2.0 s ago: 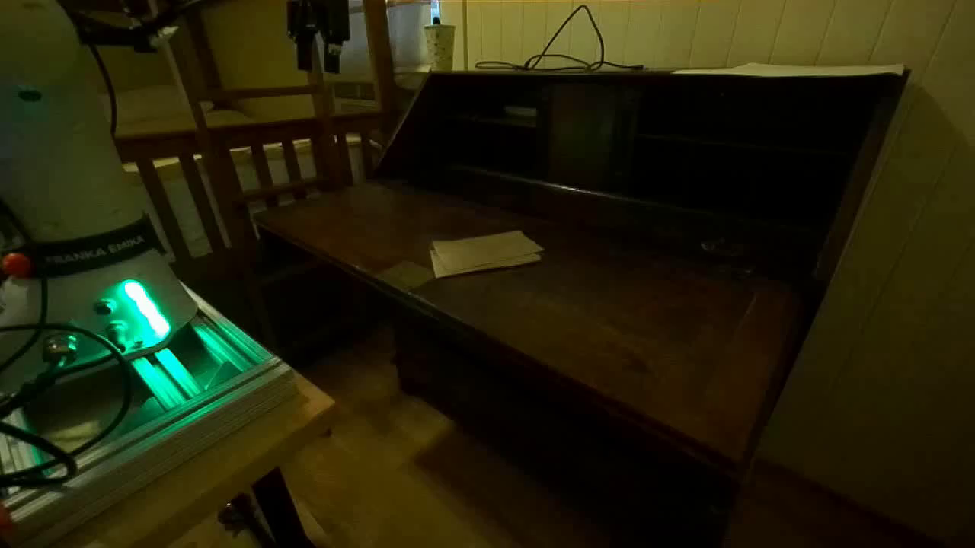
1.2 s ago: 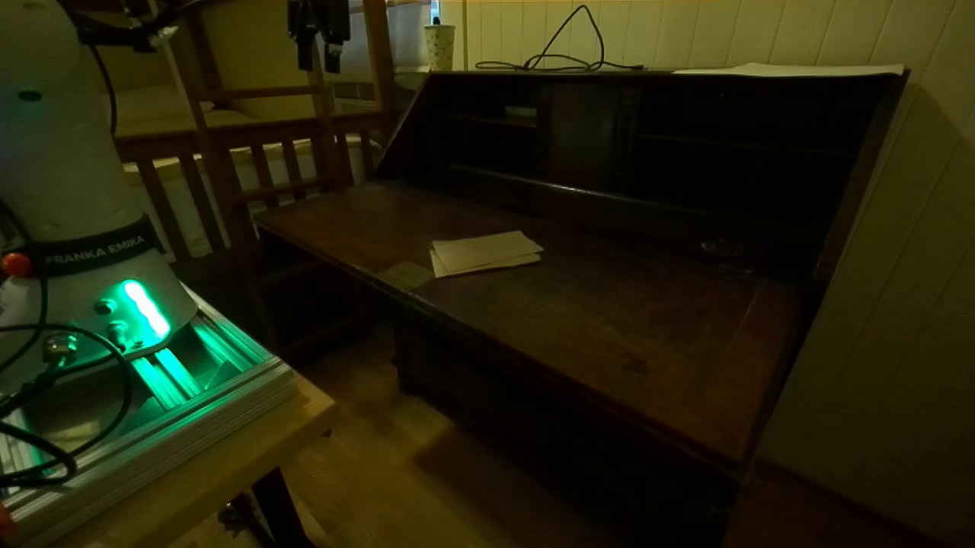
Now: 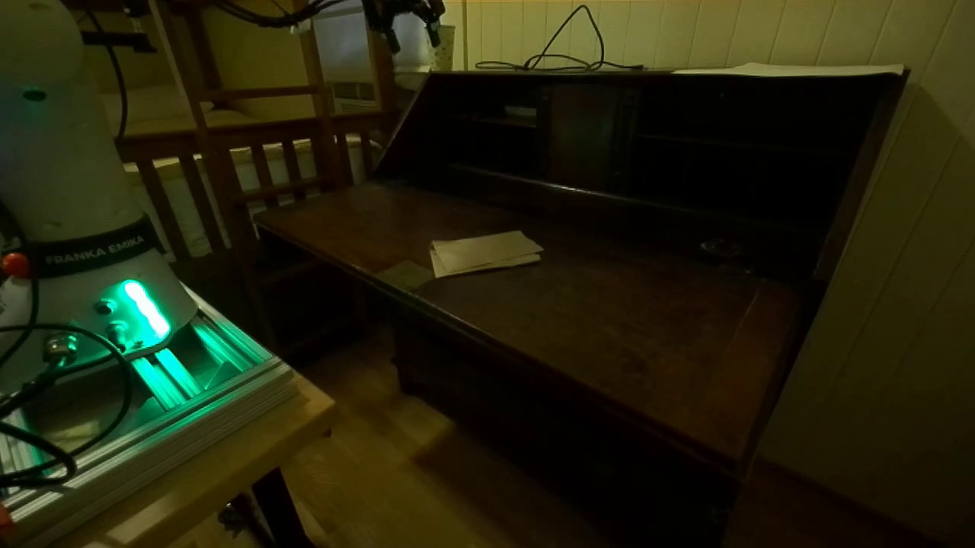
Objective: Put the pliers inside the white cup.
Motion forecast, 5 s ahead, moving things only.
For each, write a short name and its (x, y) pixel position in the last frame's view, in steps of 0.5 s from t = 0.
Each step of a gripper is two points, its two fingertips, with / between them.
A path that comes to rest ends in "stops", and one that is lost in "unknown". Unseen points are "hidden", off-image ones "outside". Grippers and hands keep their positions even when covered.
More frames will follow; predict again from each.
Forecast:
gripper: (437, 45)/(400, 52) (452, 49)/(417, 57) (467, 88)/(436, 93) (473, 89)/(442, 94) (483, 102)/(454, 105) (479, 109)/(452, 110) (483, 117)/(460, 116) (476, 116)/(460, 115) (448, 122)/(431, 122) (436, 105)/(416, 107) (446, 4)/(426, 14)

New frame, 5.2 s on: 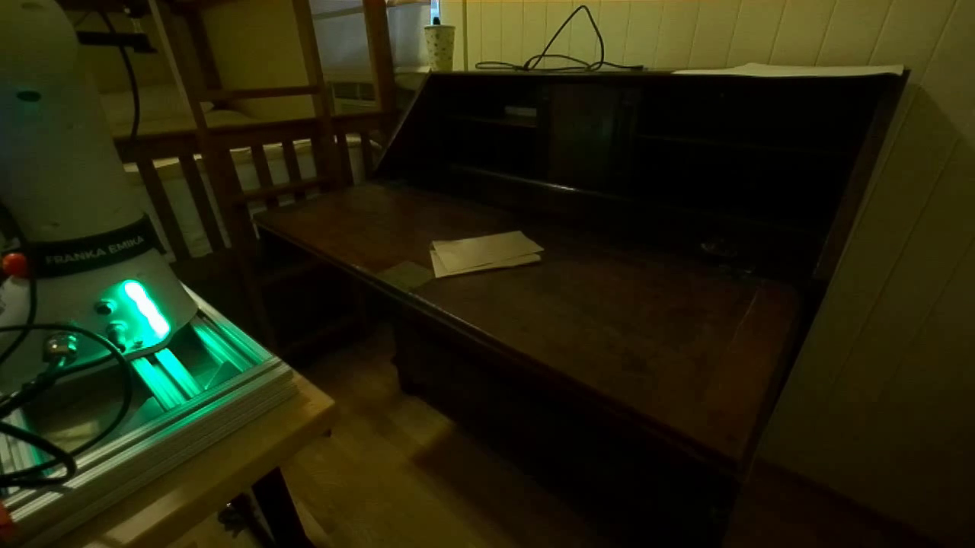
gripper: outside outside outside outside/(488, 1) outside outside outside outside outside outside outside

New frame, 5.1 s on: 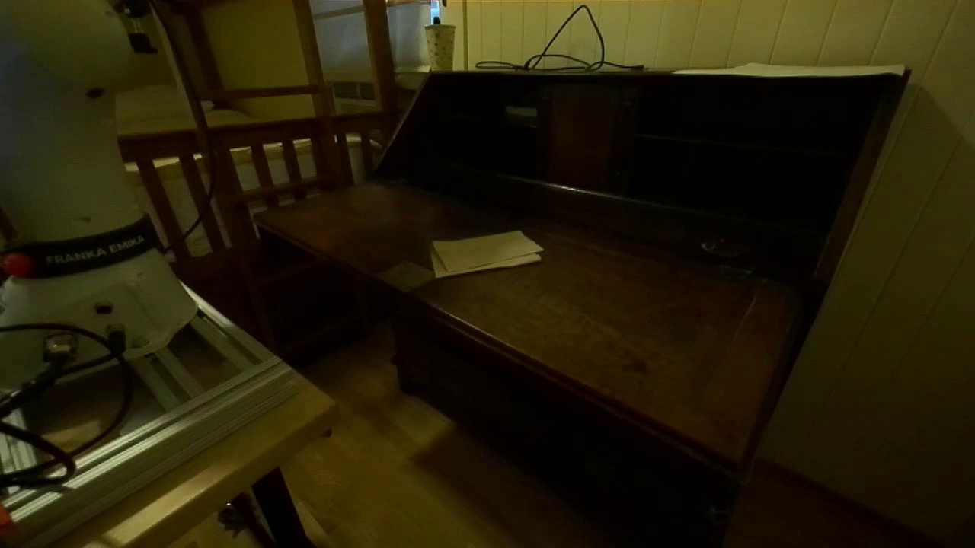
gripper: outside outside/(434, 7) outside/(434, 10) (442, 18)/(436, 27) (445, 23)/(440, 32) (445, 23)/(439, 31) (444, 23)/(439, 31) (446, 22)/(441, 30) (446, 21)/(441, 29) (442, 20)/(438, 26) (438, 18)/(435, 25)

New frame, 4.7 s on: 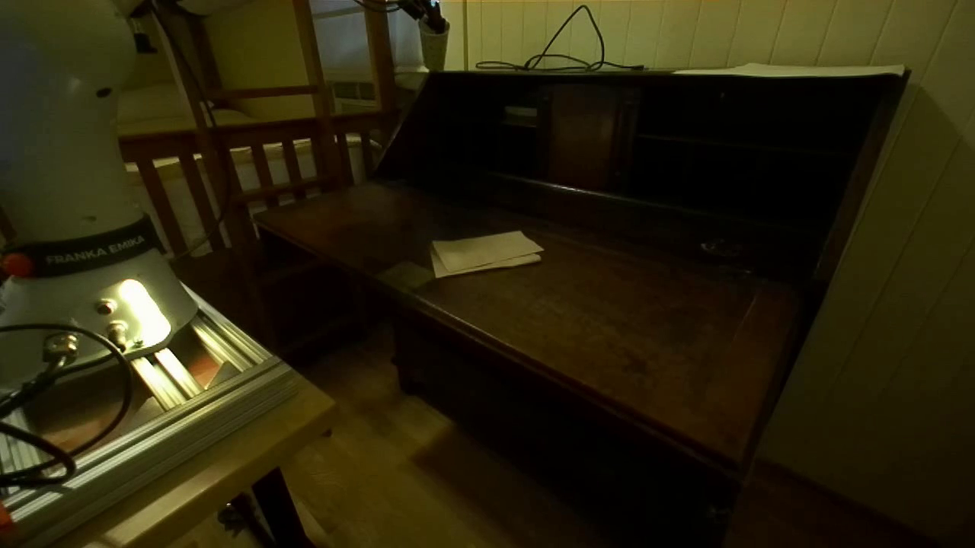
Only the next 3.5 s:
white paper cup: (434, 46) (428, 53) hidden (372, 344) stops
dark pliers: (436, 38) (436, 35) (440, 35) (449, 29) (456, 25) (462, 20) (463, 26) (461, 40)
gripper: (440, 19)/(436, 25) (438, 18)/(435, 25) (442, 20)/(437, 26) (451, 15)/(443, 25) (464, 5)/(453, 20) outside/(460, 15) (482, 19)/(468, 33) (494, 45)/(472, 59)

